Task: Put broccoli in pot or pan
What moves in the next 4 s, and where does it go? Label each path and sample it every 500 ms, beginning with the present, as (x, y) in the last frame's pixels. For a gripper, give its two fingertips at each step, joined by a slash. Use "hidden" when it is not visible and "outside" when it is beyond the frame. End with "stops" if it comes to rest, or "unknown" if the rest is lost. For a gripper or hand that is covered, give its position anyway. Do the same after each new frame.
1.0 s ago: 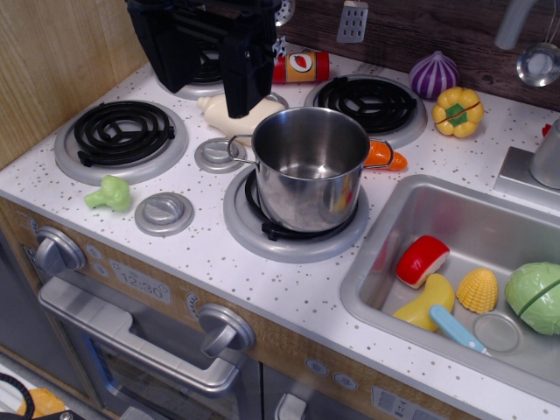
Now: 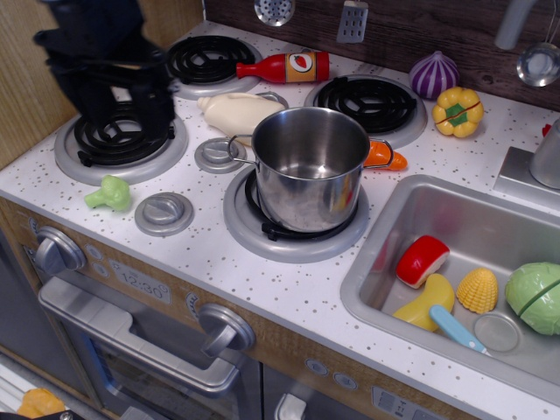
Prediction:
green toy broccoli: (110, 193) (110, 193) (110, 193) (110, 193) (107, 191) (106, 190) (104, 174) (182, 103) (299, 68)
black robot gripper: (99, 124)/(156, 138) (90, 156)/(140, 169) (80, 187)/(124, 200) (75, 189)/(118, 204) (71, 182)/(112, 199) (83, 189)/(119, 205) (84, 173)/(120, 191) (162, 101)/(206, 126) (275, 68)/(323, 97)

